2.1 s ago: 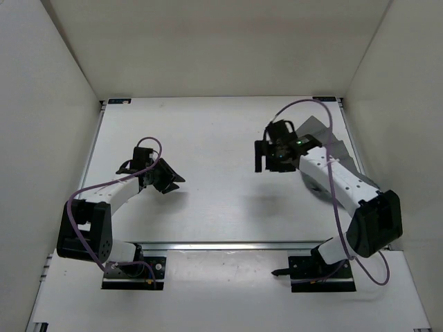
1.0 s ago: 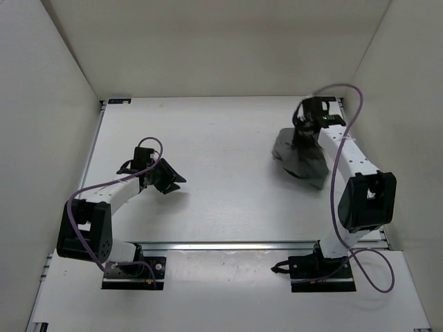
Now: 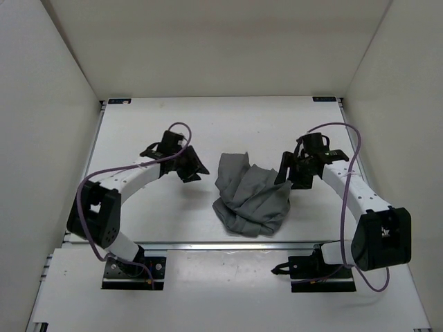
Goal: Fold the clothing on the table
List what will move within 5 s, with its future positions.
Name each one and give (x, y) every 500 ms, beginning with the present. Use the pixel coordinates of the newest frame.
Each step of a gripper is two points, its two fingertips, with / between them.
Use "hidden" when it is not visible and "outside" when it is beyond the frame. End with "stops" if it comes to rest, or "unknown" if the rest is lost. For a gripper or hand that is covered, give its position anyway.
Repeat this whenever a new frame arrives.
grey pleated skirt: (251, 197) (251, 198) (250, 198) (247, 182) (234, 137) (228, 154) (219, 169) (219, 169) (219, 161) (218, 121) (225, 109)
left gripper: (210, 173)/(201, 179) (231, 165)/(227, 168) (223, 173)/(211, 180) (228, 164)/(225, 166) (199, 113)/(197, 116) (192, 125)/(189, 128) (181, 158)/(172, 164) (177, 195)/(167, 199) (180, 189)/(177, 191) (179, 128)/(177, 131) (183, 105)/(181, 108)
right gripper: (276, 183)/(291, 189) (282, 199)/(285, 201) (282, 197)/(284, 199) (283, 179)/(285, 181) (291, 126)/(292, 129) (281, 121)/(286, 123) (258, 165)/(271, 167) (248, 215)/(259, 217) (243, 206)/(245, 207) (265, 125)/(267, 128) (270, 104)/(272, 107)

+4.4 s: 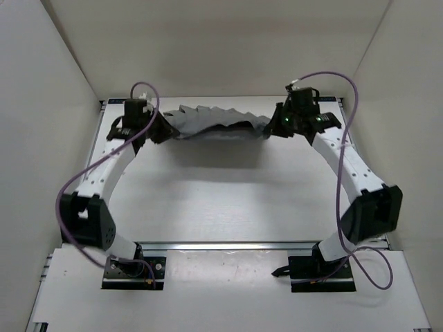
grey pleated skirt: (217, 123) (224, 111) (231, 99) (226, 130) (225, 126) (221, 157) (223, 180) (224, 178) (225, 167) (229, 162) (231, 161)
left gripper: (178, 132)/(176, 135) (183, 109)/(181, 111) (187, 85)/(185, 88) (182, 100)/(180, 103) (194, 84)/(191, 87) (191, 174)/(189, 176) (187, 211)/(185, 213) (185, 192)/(182, 197) (184, 152)/(178, 162) (185, 177)/(176, 183) (186, 182)/(182, 184)
right gripper: (264, 129)/(267, 131) (269, 108)/(271, 110) (274, 87)/(275, 89) (281, 105)/(283, 108) (270, 88)/(271, 91) (269, 168)/(270, 170) (272, 213)/(274, 215) (276, 201)/(280, 205) (278, 173)/(289, 182) (274, 172)/(282, 182) (284, 167)/(292, 181)

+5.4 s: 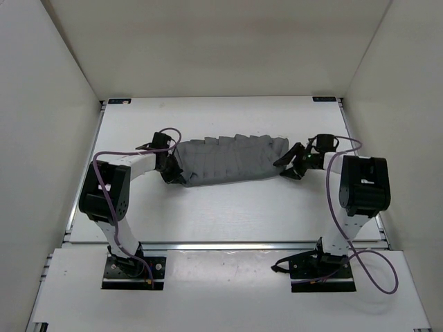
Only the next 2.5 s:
grey pleated skirt: (232, 160) (248, 167) (231, 168) (224, 169) stops
left gripper: (186, 182)/(184, 183) (201, 187)/(199, 189) (208, 187)/(206, 189) (206, 187)/(203, 189) (186, 171)/(183, 176) (174, 161)/(170, 168)
right gripper: (273, 164)/(280, 174) (297, 174)/(299, 176) (232, 169)/(234, 170) (208, 186)/(211, 187) (214, 173)/(225, 174) (217, 165)/(233, 165)

